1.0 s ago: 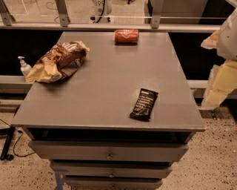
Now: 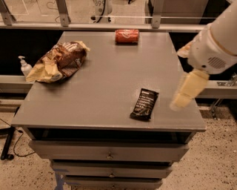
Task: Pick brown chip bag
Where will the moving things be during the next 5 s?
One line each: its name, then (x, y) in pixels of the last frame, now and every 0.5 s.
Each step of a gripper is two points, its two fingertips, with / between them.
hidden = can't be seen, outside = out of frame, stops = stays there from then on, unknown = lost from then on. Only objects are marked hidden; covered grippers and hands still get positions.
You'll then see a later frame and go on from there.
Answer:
robot gripper: (177, 53)/(174, 108) (145, 45)/(139, 95) (127, 39)/(120, 87) (123, 36)/(121, 83) (105, 34)/(113, 80) (85, 35)/(97, 79) (75, 33)/(87, 77) (69, 31)/(80, 73) (64, 28)/(74, 70) (66, 34)/(72, 65) (68, 39)/(70, 61)

